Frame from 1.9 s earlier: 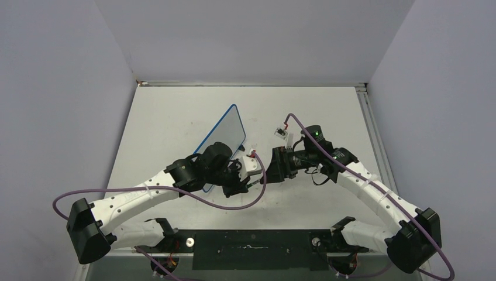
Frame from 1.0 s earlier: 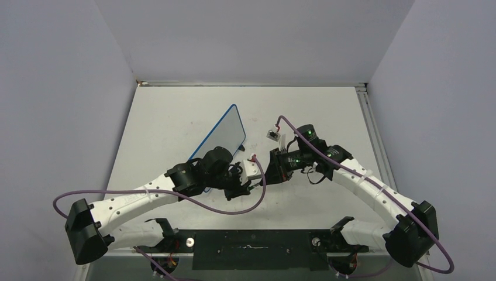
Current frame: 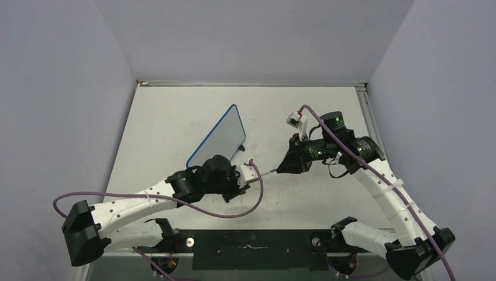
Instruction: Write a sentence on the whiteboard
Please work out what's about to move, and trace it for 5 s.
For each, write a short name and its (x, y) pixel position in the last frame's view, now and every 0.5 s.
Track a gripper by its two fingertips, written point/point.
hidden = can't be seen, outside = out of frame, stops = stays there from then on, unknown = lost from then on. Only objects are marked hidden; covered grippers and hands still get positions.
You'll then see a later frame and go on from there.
white marker pen: (274, 171) (280, 166) (287, 159) (295, 154) (297, 151) (297, 150) stops
green marker cap: (250, 182) (249, 183) (256, 189) (266, 199) (270, 206) stops
robot's left gripper: (245, 189)/(246, 191) (243, 190)/(244, 192) (255, 192)/(256, 193) (258, 194)/(265, 199) (243, 186)/(256, 189) (225, 184)/(237, 183) (216, 184)/(227, 182) (215, 179)/(223, 177) (214, 176)/(219, 175) (213, 176)/(216, 175) (220, 181)/(224, 180)
robot's right gripper: (277, 170)/(278, 168) (280, 168)/(282, 166) (286, 156)/(289, 155) (293, 153)/(296, 152) stops

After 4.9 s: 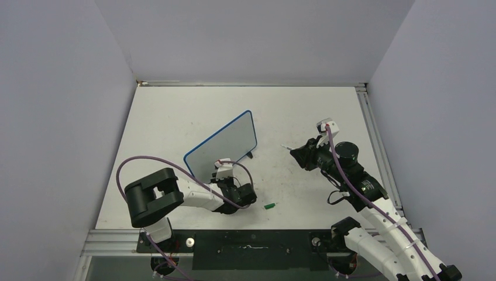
blue-framed whiteboard: (222, 149) (238, 152) (247, 153) stops
white marker pen: (293, 151) (294, 151) (295, 149) (300, 149) (303, 149) (272, 152) (244, 162) (234, 163) stops
robot's left gripper: (219, 180)/(222, 180) (230, 182)/(233, 182) (238, 184)/(244, 184) (237, 196)/(254, 204) (239, 167)/(260, 179) (202, 139)/(222, 146) (205, 151)/(214, 156) (210, 154)/(212, 155) stops
robot's right gripper: (292, 151)/(294, 150) (293, 150)/(295, 149) (294, 149)/(297, 148) (297, 150)/(300, 149) (302, 150)/(305, 148) (280, 149)/(282, 147) (240, 165)/(242, 163) (233, 165)/(235, 162) stops

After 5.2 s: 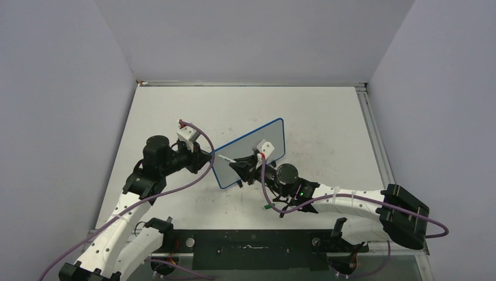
white marker pen: (231, 161) (231, 162) (230, 166) (232, 170) (234, 168) stops
robot's right gripper: (230, 163)/(232, 160) (229, 165)/(231, 162) (231, 166)/(233, 163) (234, 167)/(236, 164) (231, 174)/(233, 171) (235, 167)/(238, 164) (234, 168)/(237, 166) (235, 168)/(237, 165) (236, 170)/(238, 168) (235, 169)/(238, 167) (236, 166)/(239, 164)

